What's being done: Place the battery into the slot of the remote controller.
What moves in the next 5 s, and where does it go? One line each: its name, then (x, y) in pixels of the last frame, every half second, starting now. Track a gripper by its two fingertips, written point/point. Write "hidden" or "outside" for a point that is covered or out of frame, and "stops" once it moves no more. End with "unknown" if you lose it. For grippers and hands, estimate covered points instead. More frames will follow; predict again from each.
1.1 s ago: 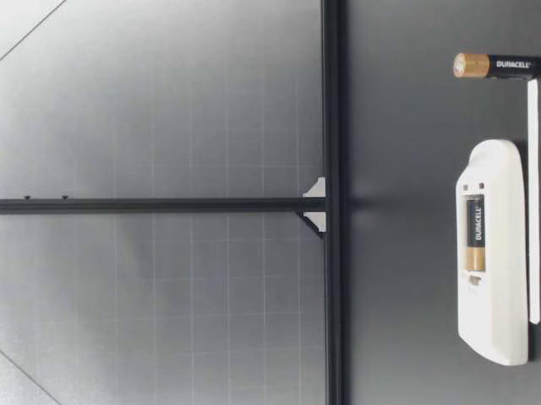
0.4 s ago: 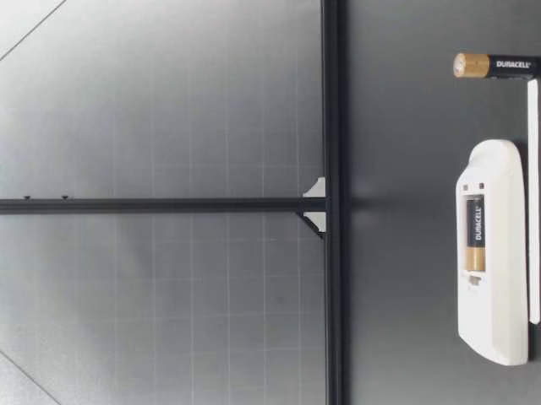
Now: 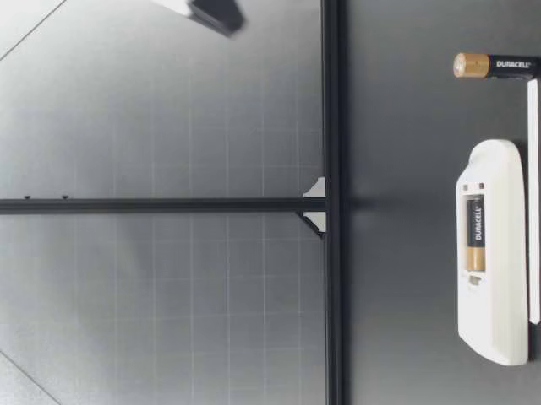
black and copper Duracell battery: (497, 67) (497, 67) (497, 67) (497, 67) (492, 72) (473, 92) (430, 137) (380, 188) (410, 198) (439, 207) (453, 217)
robot's left gripper: outside outside outside outside outside outside (269, 391)/(269, 391) (380, 336)/(380, 336) (431, 331)/(431, 331) (451, 331)/(451, 331) (452, 332)/(452, 332)
robot's right gripper: (195, 16)/(195, 16) (336, 35)/(312, 59) (422, 50)/(383, 72) (466, 51)/(421, 72) (452, 57)/(430, 67) (446, 65)/(429, 72) (357, 127)/(347, 131) (338, 155)/(330, 155) (380, 171)/(369, 171) (405, 180)/(393, 179) (419, 187)/(406, 185)

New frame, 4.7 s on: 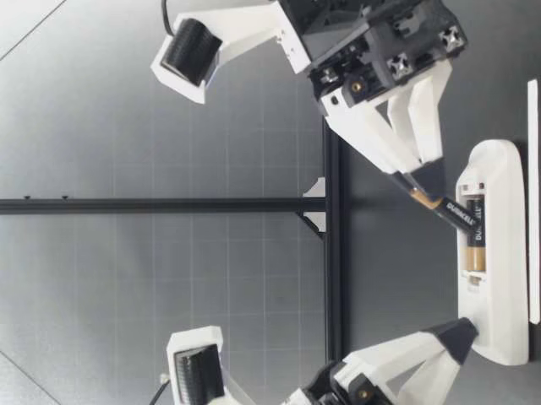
black and copper Duracell battery: (445, 210) (459, 221) (472, 229) (475, 226) (478, 224) (478, 224) (478, 224) (479, 230) stops
robot's left gripper: (451, 332)/(452, 332) (451, 332)/(451, 332) (452, 332)/(452, 332) (451, 332)/(451, 332) (452, 332)/(452, 332) (452, 332)/(452, 332) (452, 332)/(452, 332) (452, 332)/(452, 332) (452, 333)/(452, 333) (392, 269)/(392, 269) (433, 229)/(433, 229)
robot's right gripper: (405, 181)/(393, 179) (429, 192)/(416, 190) (447, 191)/(433, 189) (453, 193)/(421, 188) (351, 185)/(363, 164) (358, 149)/(362, 146) (403, 169)/(407, 166) (418, 179)/(421, 176) (438, 185)/(441, 182) (336, 137)/(338, 134) (316, 101)/(317, 100)

